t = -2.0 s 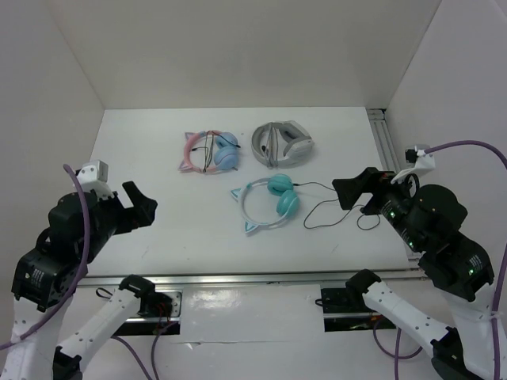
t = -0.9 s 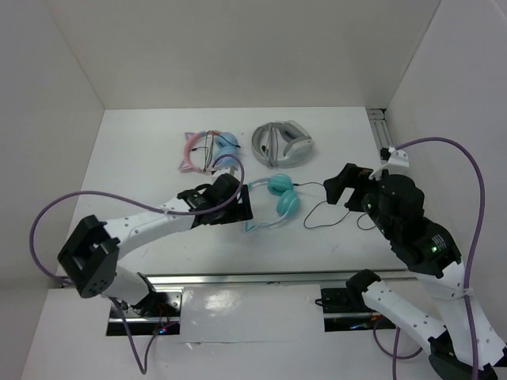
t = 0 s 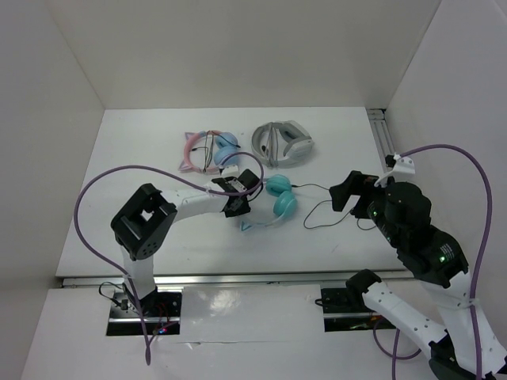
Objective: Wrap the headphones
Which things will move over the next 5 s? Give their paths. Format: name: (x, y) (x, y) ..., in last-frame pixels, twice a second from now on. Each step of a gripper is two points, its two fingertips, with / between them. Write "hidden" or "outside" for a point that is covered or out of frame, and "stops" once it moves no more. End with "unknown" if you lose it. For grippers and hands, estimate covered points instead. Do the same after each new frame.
teal cat-ear headphones with black cable: (265, 203) (258, 208) (223, 189) (193, 182) (178, 186) (170, 182) (170, 183) (201, 200) (247, 236) (251, 248) (248, 256)
robot's left gripper: (232, 213)/(241, 210) (233, 215)/(234, 215) (190, 199)/(192, 198) (132, 187)/(134, 186) (136, 191)/(137, 190) (130, 188)/(131, 188) (128, 188)/(130, 188) (163, 190)/(165, 190) (219, 211)/(220, 211) (231, 222)/(231, 223) (230, 224)/(231, 225)
robot's right gripper: (332, 188)/(361, 191) (331, 188)/(360, 191) (306, 200)/(328, 198) (281, 194)/(297, 191) (258, 211)/(272, 204) (262, 212)/(268, 208) (265, 213)/(265, 213) (279, 192)/(279, 192) (289, 187)/(289, 187) (280, 196)/(280, 196) (273, 204)/(273, 204)

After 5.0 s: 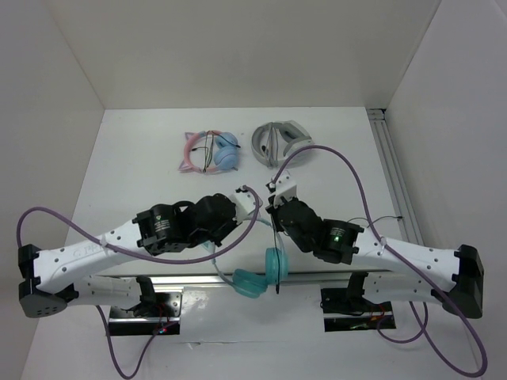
teal cat-ear headphones with black cable: (248, 256) (240, 256) (238, 260) (243, 260) (242, 236) (232, 183) (210, 152) (201, 148) (213, 164) (209, 184) (201, 184)
robot's left gripper: (230, 224)/(230, 225) (222, 223)/(223, 224) (220, 225)/(221, 226) (225, 223)/(226, 224) (217, 205)/(218, 206) (193, 174)/(195, 174) (162, 154)/(164, 153) (160, 153)/(162, 153) (181, 159)/(183, 159) (179, 172)/(181, 172) (171, 173)/(172, 173)
robot's right gripper: (273, 204)/(273, 204) (265, 206)/(265, 206) (247, 216)/(247, 216) (232, 223)/(233, 220) (229, 224)/(230, 221) (225, 236)/(225, 236) (220, 265)/(220, 265) (218, 278)/(218, 278) (218, 262)/(218, 262) (241, 236)/(241, 236) (255, 202)/(255, 202)

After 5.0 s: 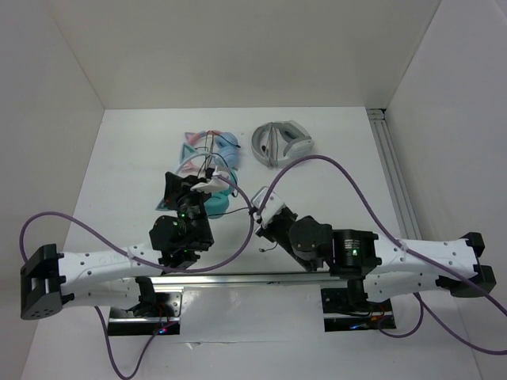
teal cat-ear headphones with black cable: (200, 184) (215, 184) (238, 194) (241, 195) (252, 156) (253, 192) (246, 198) (236, 189) (229, 174) (215, 162) (209, 162)
robot's left gripper: (171, 173)/(172, 173) (196, 166)/(197, 167) (201, 176)/(202, 177) (220, 178)/(221, 178) (215, 133)/(216, 133) (227, 172)/(228, 173) (215, 173)/(216, 174) (200, 168)/(201, 169) (191, 163)/(193, 163) (171, 155)/(172, 155) (167, 158)/(169, 158)
robot's right gripper: (255, 202)/(255, 202) (272, 146)/(272, 146) (287, 122)/(287, 122) (290, 115)/(290, 115) (293, 109)/(293, 109) (287, 108)/(287, 108) (283, 111)/(283, 111) (239, 172)/(239, 172) (214, 208)/(214, 208) (217, 224)/(217, 222) (219, 230)/(220, 226)

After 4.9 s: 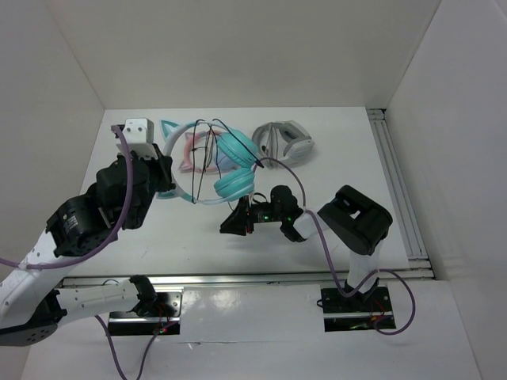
teal cat-ear headphones with black cable: (209, 162) (209, 163) (206, 162) (203, 161) (191, 157) (187, 161) (194, 177) (217, 221) (223, 244) stops
robot's left gripper: (168, 157)/(169, 157) (167, 158)/(168, 158) (164, 158)/(166, 158) (161, 157)/(163, 157) (147, 161)/(149, 161) (142, 165)/(144, 164) (154, 174)/(156, 174) (192, 207)/(193, 207) (199, 225)/(200, 226) stops
robot's right gripper: (219, 230)/(220, 227) (219, 231)/(220, 225) (222, 229)/(223, 225) (225, 225)/(225, 225) (217, 241)/(217, 240) (199, 269)/(199, 268) (191, 269)/(191, 267) (216, 239)/(217, 238) (243, 219)/(244, 218) (251, 209)/(252, 208) (254, 202)/(258, 197)

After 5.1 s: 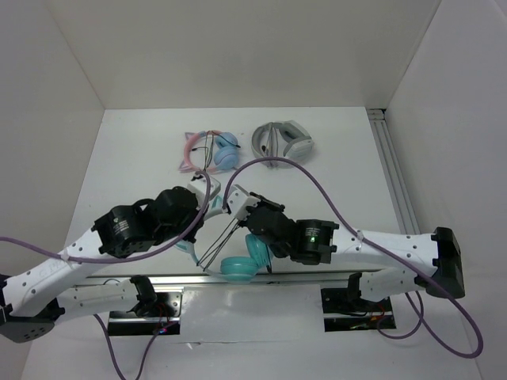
teal cat-ear headphones with black cable: (227, 242) (220, 252) (219, 238) (200, 189) (158, 141) (139, 138) (140, 145) (149, 140) (145, 143) stops
robot's left gripper: (201, 222)/(202, 223) (195, 226)/(196, 227) (191, 218)/(192, 218) (166, 185)/(167, 185) (128, 153)/(129, 152) (109, 158)/(110, 157) (117, 164)/(118, 163) (125, 150)/(126, 149) (118, 155)/(119, 155) (121, 158)/(124, 156) (105, 147)/(123, 130)
robot's right gripper: (256, 201)/(260, 195) (268, 189)/(280, 177) (273, 175)/(296, 161) (260, 179)/(290, 166) (261, 196)/(289, 181) (268, 205)/(294, 189) (266, 211)/(291, 194) (266, 215)/(291, 198) stops

